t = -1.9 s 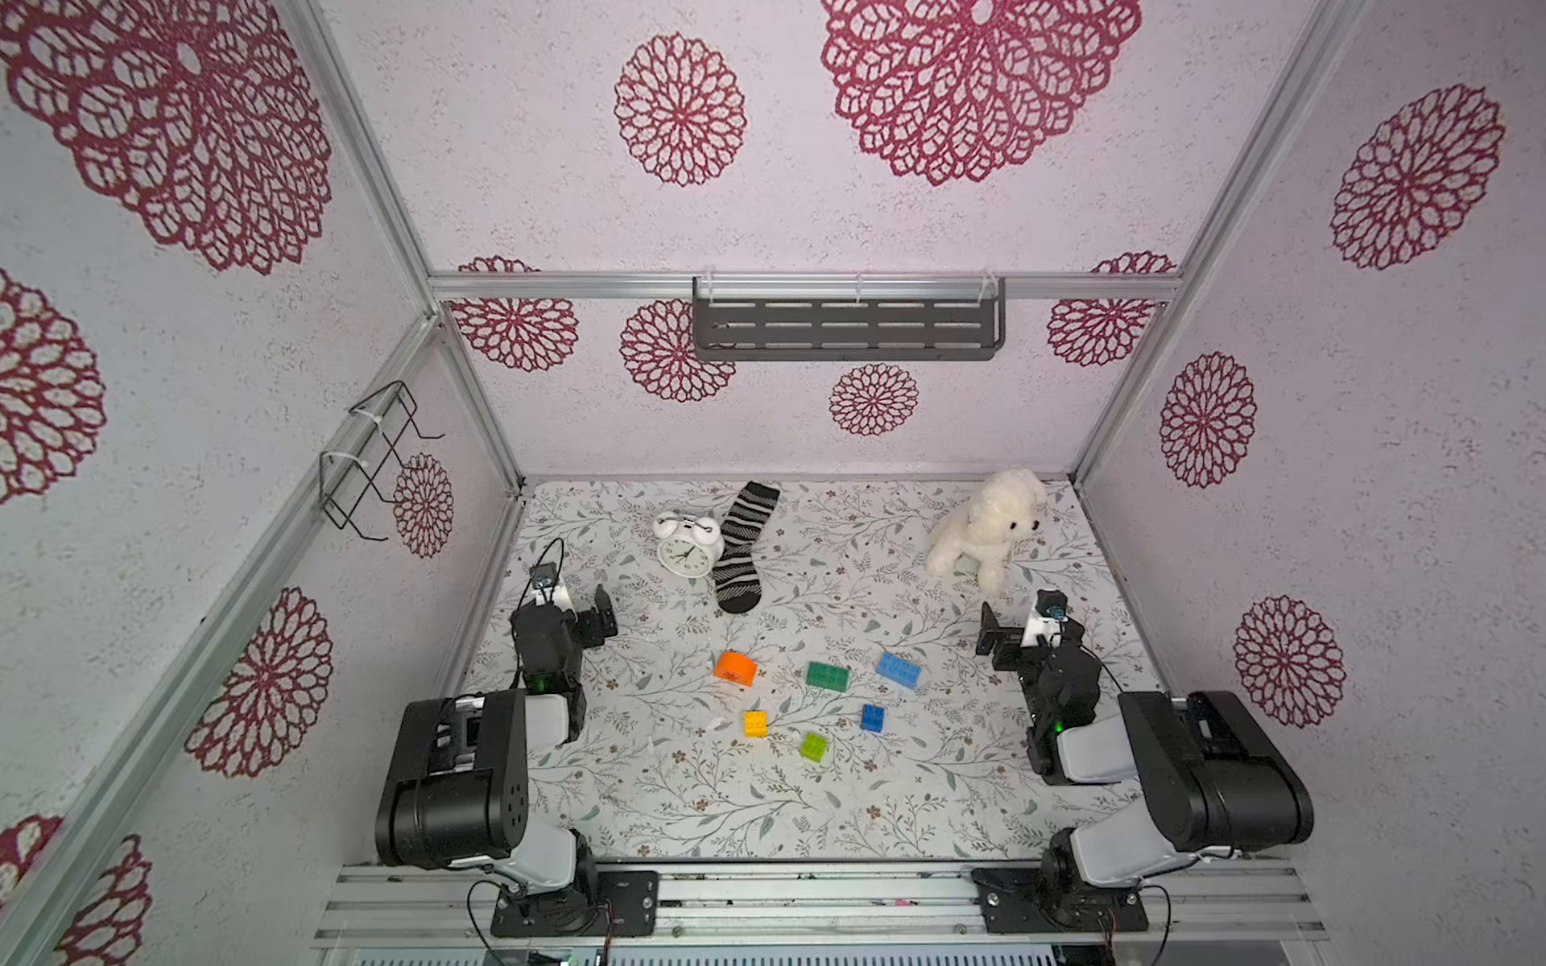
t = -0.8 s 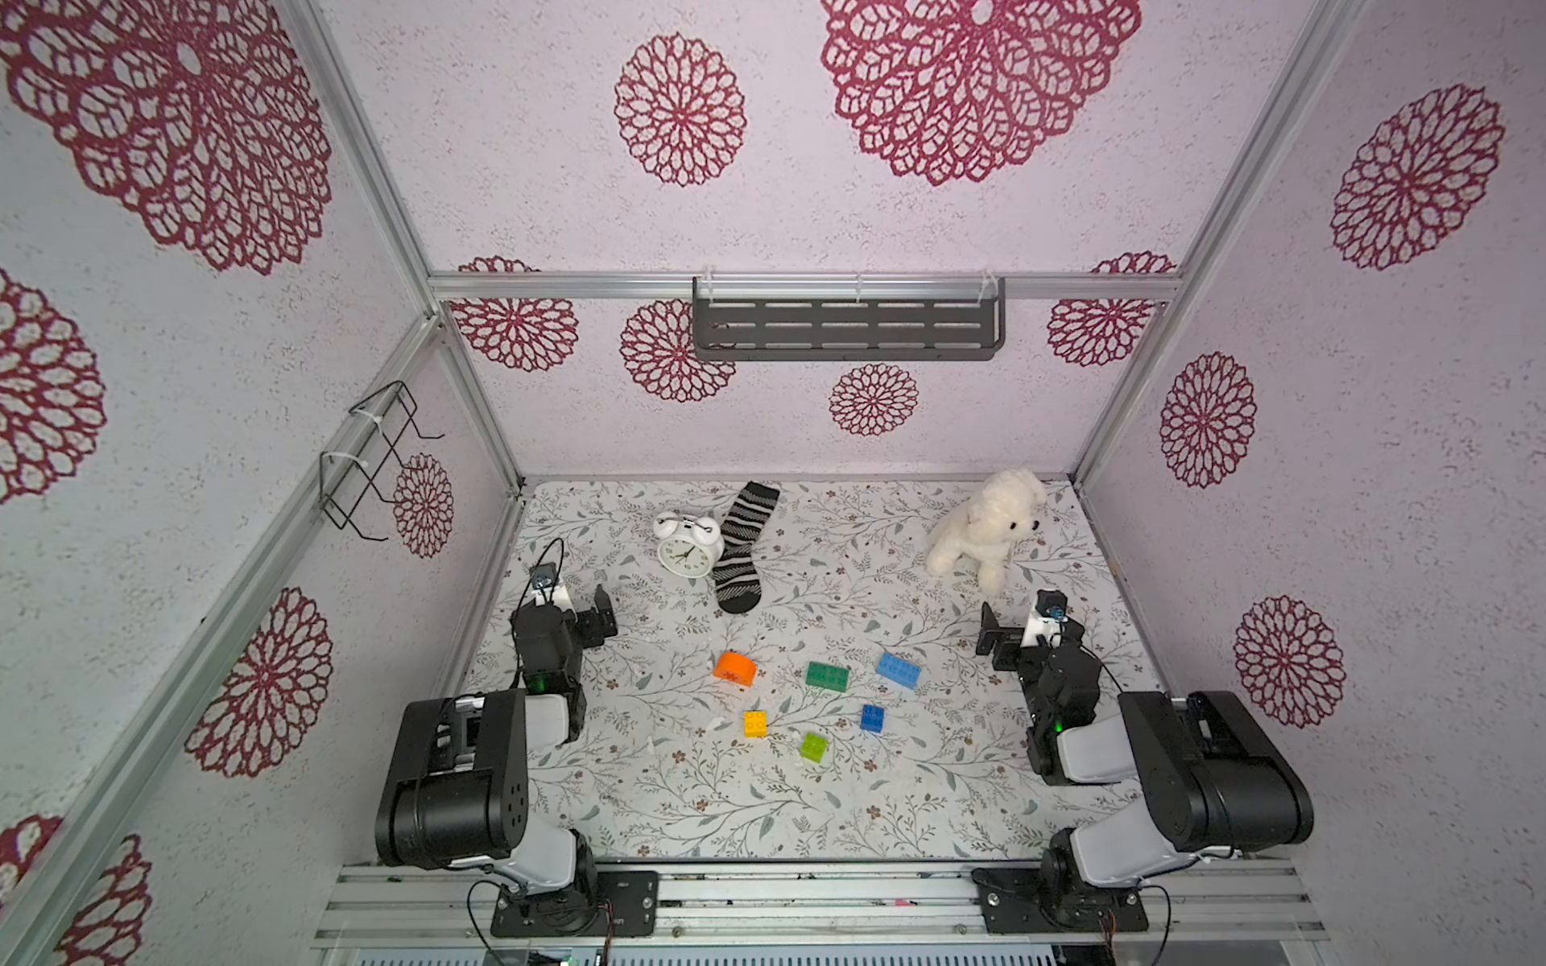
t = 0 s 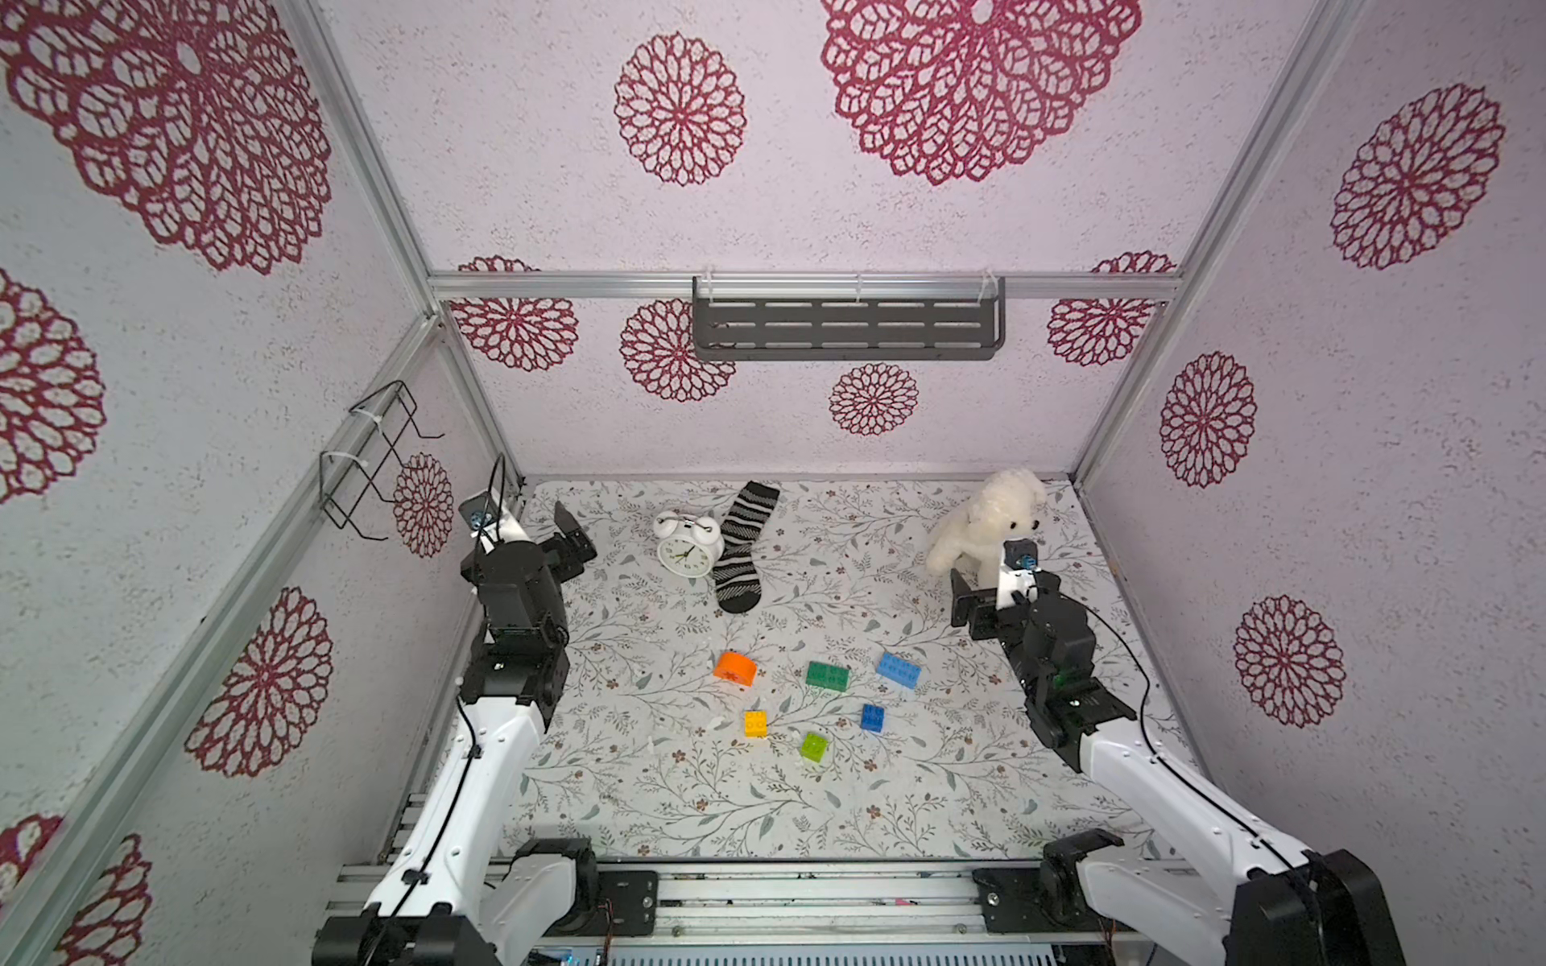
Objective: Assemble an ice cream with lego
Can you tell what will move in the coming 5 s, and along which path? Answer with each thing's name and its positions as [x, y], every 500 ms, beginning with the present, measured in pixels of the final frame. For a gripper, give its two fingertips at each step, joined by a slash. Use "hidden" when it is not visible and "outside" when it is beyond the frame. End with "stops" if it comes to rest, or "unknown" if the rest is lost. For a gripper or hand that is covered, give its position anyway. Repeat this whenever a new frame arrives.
robot's left gripper: [493, 539]/[559, 507] [566, 590]/[637, 565] [629, 666]/[697, 651] [649, 678]/[714, 664] [665, 667]/[728, 653] stops
robot's right gripper: [953, 573]/[1016, 565] [880, 633]/[939, 614] [839, 675]/[879, 641] [841, 722]/[869, 684] [867, 738]/[878, 689] [871, 752]/[877, 703] [867, 756]/[873, 709] [862, 744]/[869, 696] stops

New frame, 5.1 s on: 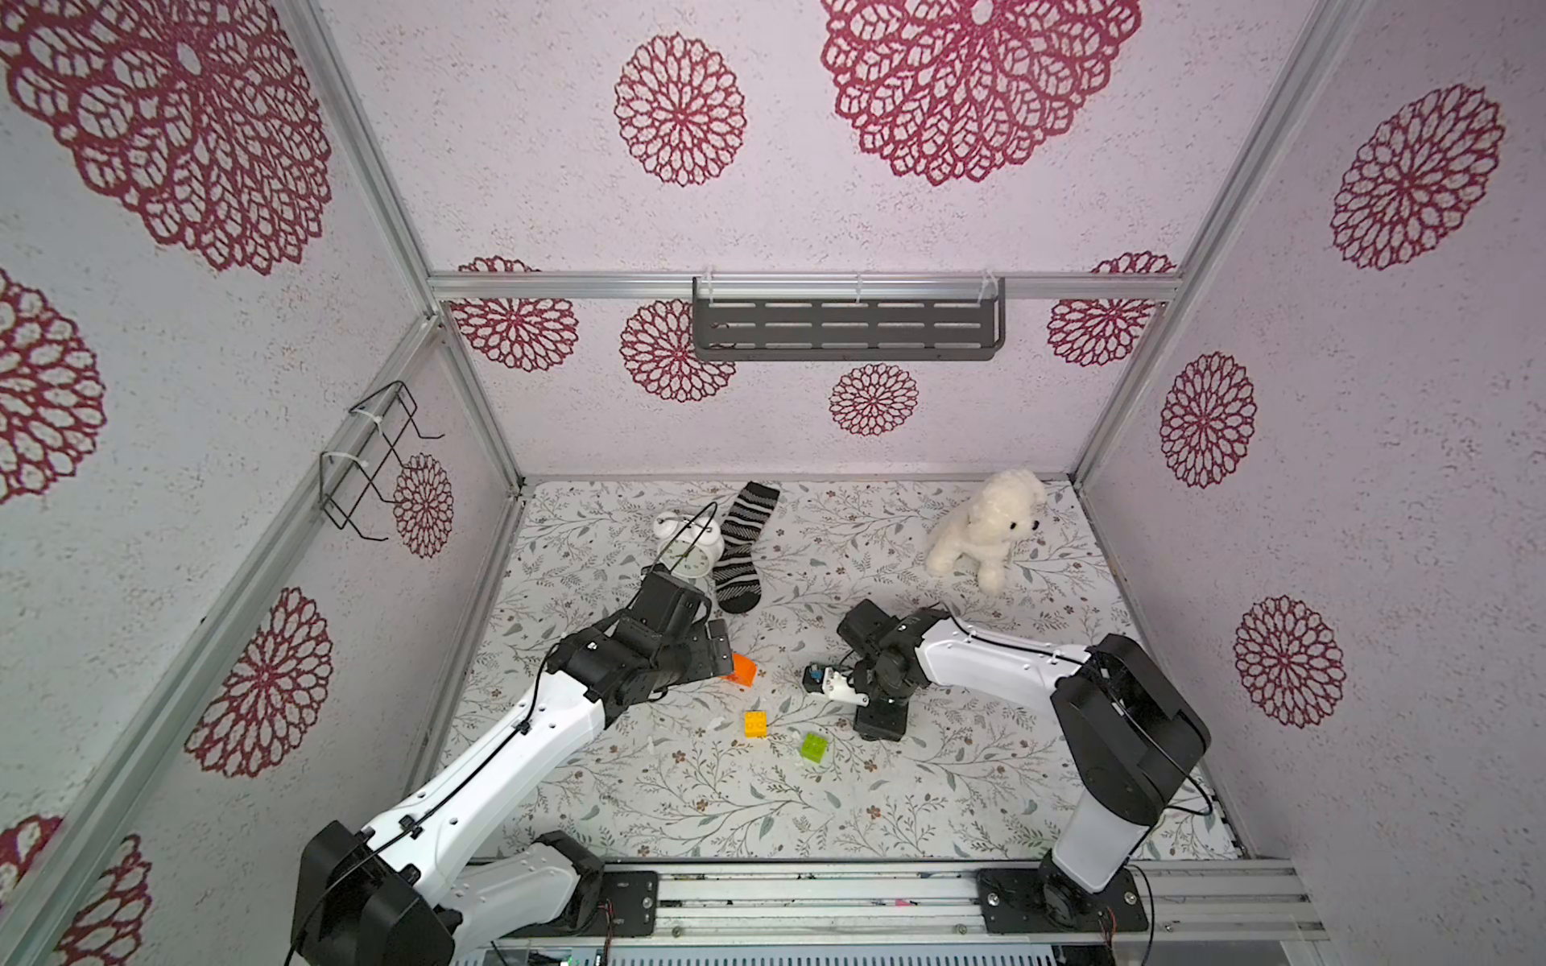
robot's left gripper: [662, 659]/[725, 645] [660, 658]/[724, 644] [658, 660]/[722, 646] [658, 661]/[722, 647] [658, 661]/[722, 647] [657, 661]/[722, 648] [657, 661]/[722, 647] [656, 659]/[720, 647] [629, 654]/[692, 634] [608, 661]/[667, 631] [610, 664]/[668, 636]
robot's right gripper: [868, 738]/[872, 707] [873, 738]/[877, 712] [872, 736]/[877, 710] [872, 735]/[876, 710] [868, 731]/[873, 704] [869, 730]/[873, 706] [869, 730]/[873, 711] [867, 719]/[874, 701] [826, 735]/[835, 716] [814, 750]/[823, 731] [809, 750]/[818, 731]

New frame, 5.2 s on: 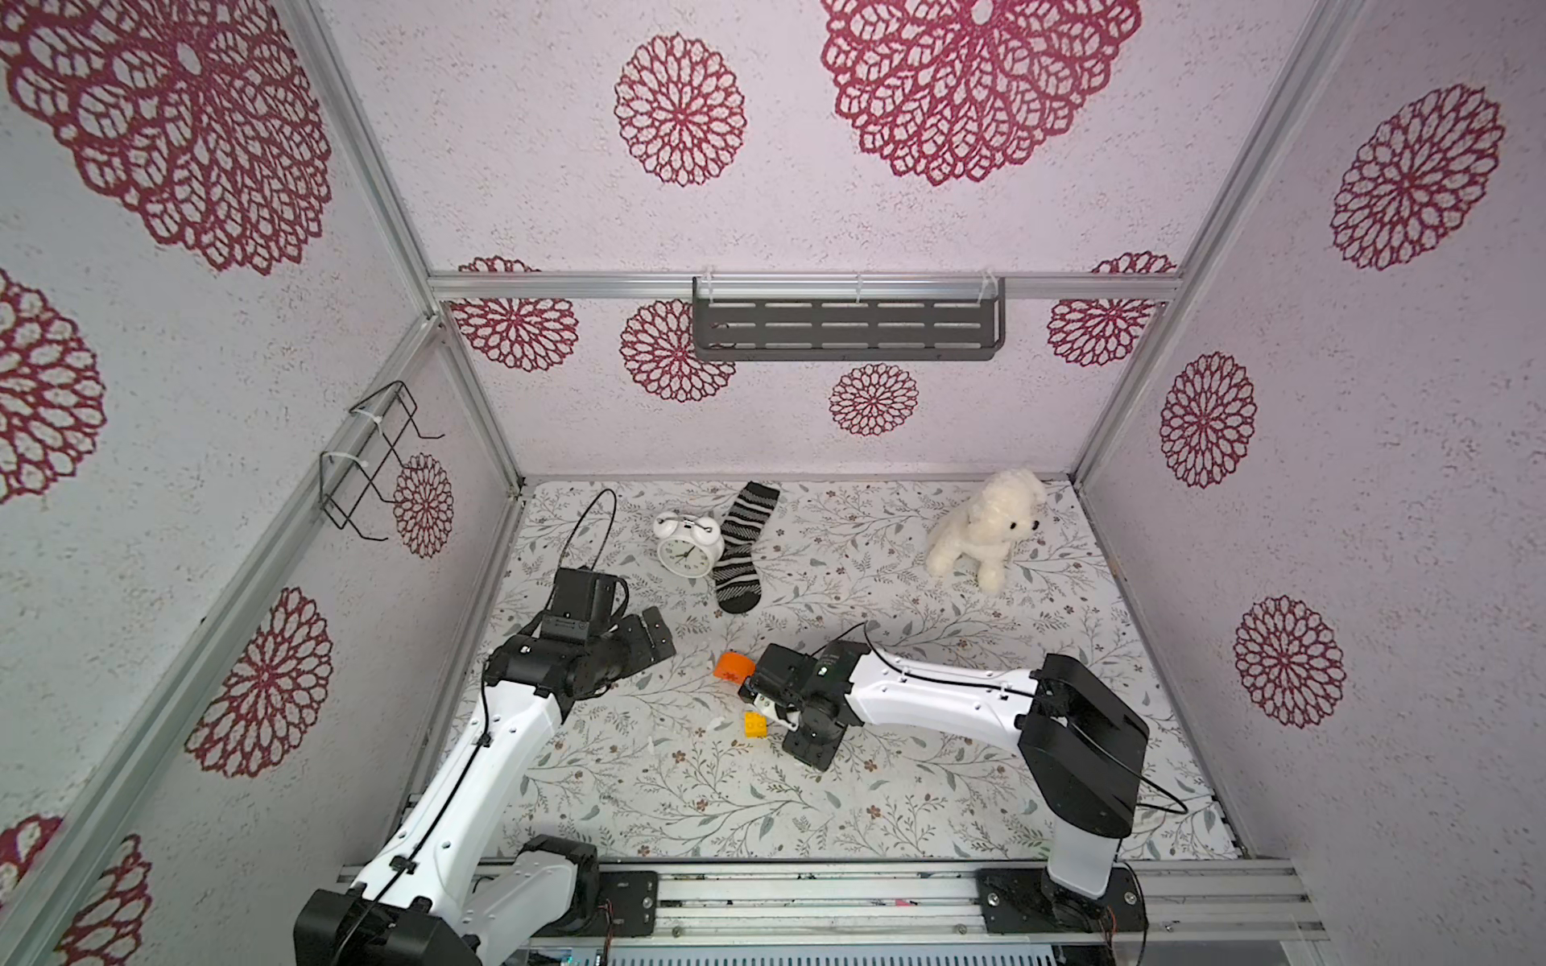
robot's left gripper: [609, 663]/[668, 635] [609, 663]/[667, 635] [608, 666]/[668, 639] [608, 674]/[668, 647] [608, 676]/[669, 650] [608, 676]/[668, 650] [602, 675]/[663, 649] [640, 677]/[702, 661] [717, 707]/[773, 700] [735, 716]/[779, 710] [738, 723]/[772, 720]
robot's right gripper: [809, 750]/[818, 731] [810, 750]/[819, 731] [810, 750]/[819, 732] [809, 752]/[818, 734] [809, 752]/[818, 734] [809, 751]/[819, 733] [799, 749]/[816, 716] [827, 695]/[853, 663] [874, 678]/[904, 654] [883, 664]/[912, 644] [885, 667]/[913, 648]

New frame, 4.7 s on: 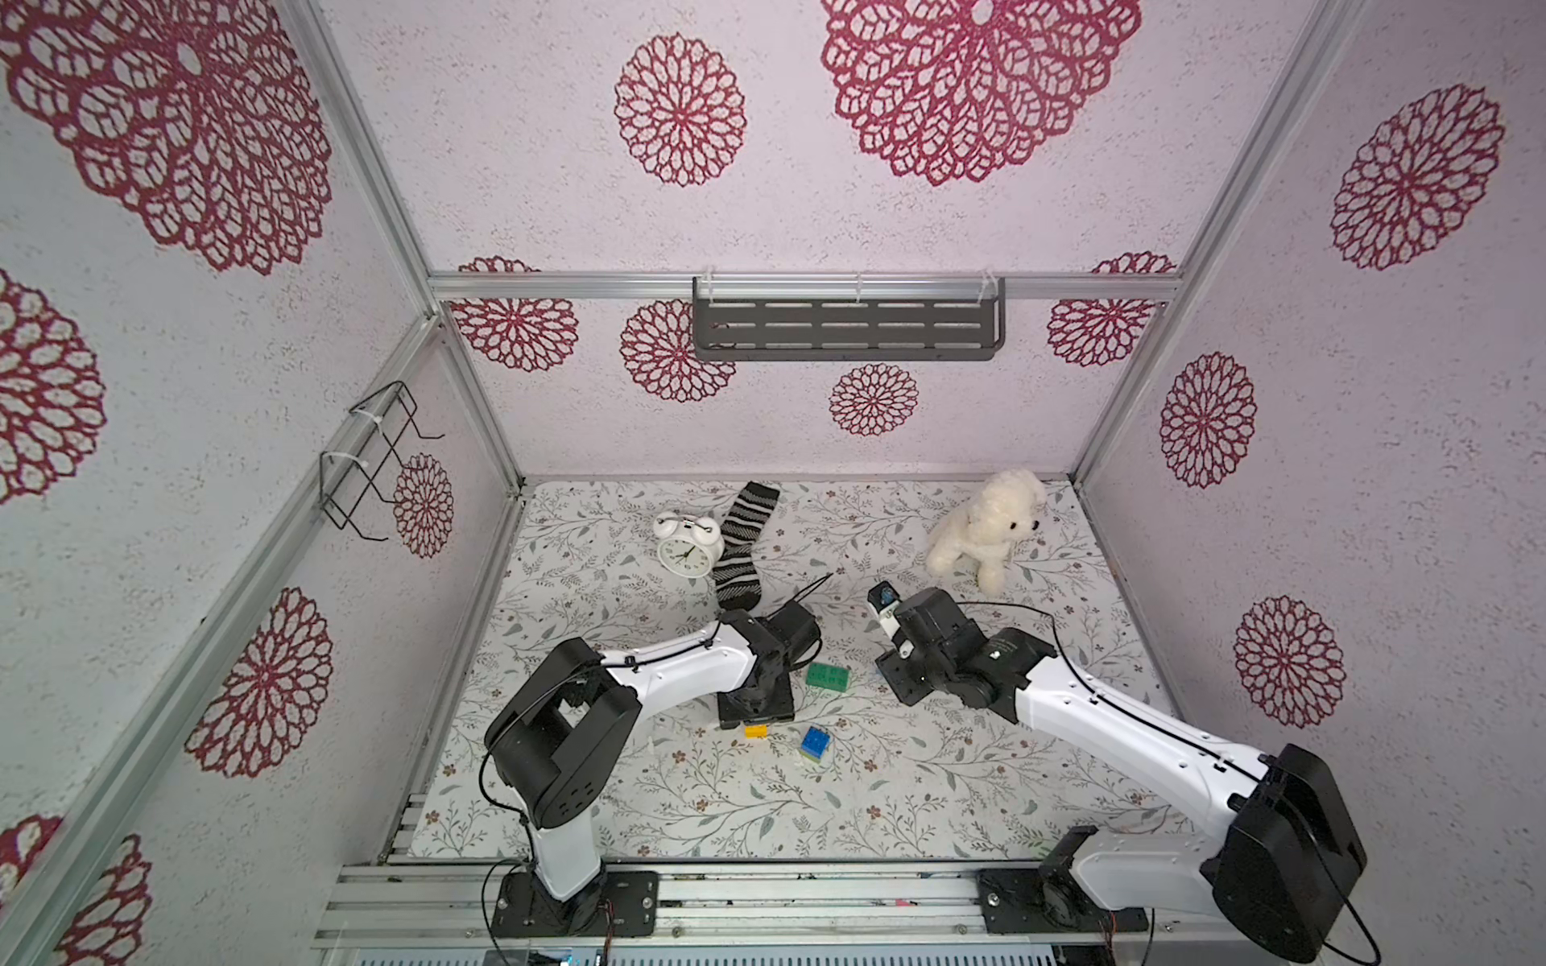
robot's left gripper: [738, 720]/[776, 715] [741, 722]/[770, 719] [743, 725]/[769, 723] [744, 724]/[766, 723] [772, 698]/[795, 702] [807, 709]/[829, 719] [809, 725]/[830, 736] stops
robot's right gripper: [884, 667]/[912, 648] [885, 667]/[913, 648] [884, 668]/[912, 649] [883, 668]/[911, 649] [924, 665]/[953, 651] [948, 656]/[978, 644] stops

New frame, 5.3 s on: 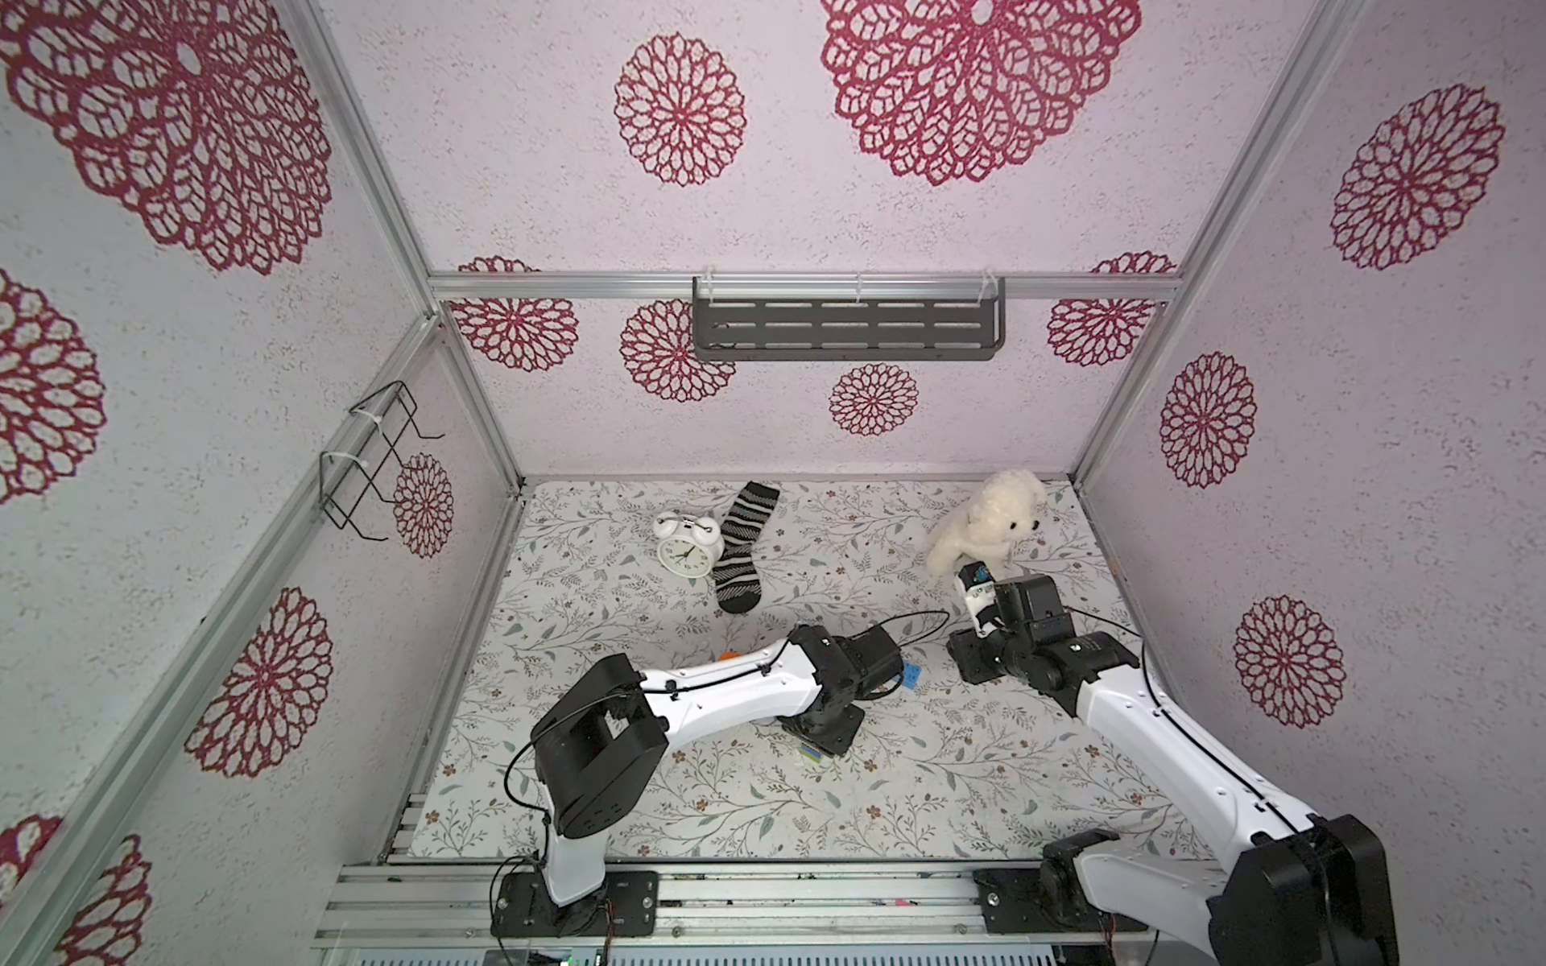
robot's left gripper: [808, 731]/[828, 742] [809, 733]/[829, 745] [809, 735]/[829, 746] [810, 733]/[830, 745] [799, 719]/[840, 744] [785, 678]/[839, 705] [743, 644]/[798, 652] stops
robot's right gripper: [950, 647]/[980, 638] [949, 646]/[979, 637] [947, 646]/[977, 637] [947, 646]/[977, 637] [947, 646]/[977, 637] [936, 661]/[970, 647] [901, 671]/[925, 640] [890, 687]/[907, 654] stops

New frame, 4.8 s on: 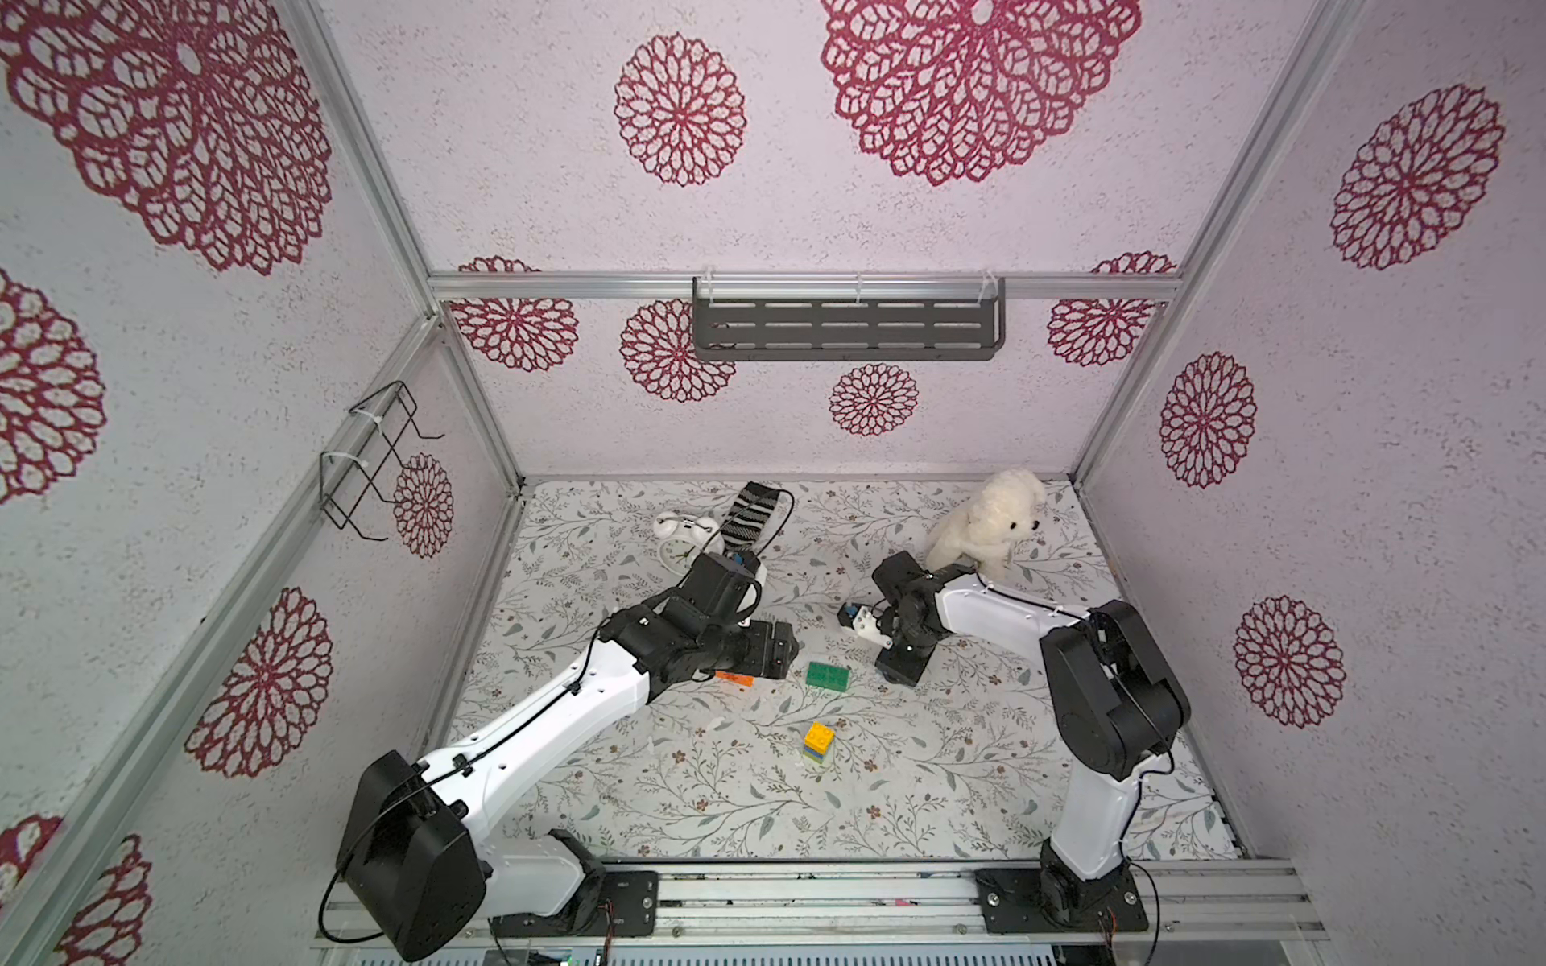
robot's left gripper: [742, 642]/[796, 650] [739, 648]/[792, 655] [717, 646]/[771, 647] [684, 641]/[736, 631] [626, 648]/[674, 623] stops
robot's right gripper: [890, 680]/[901, 659] [892, 677]/[900, 661] [892, 665]/[902, 650] [869, 696]/[880, 679] [827, 724]/[839, 706] [813, 730]/[825, 711] stops

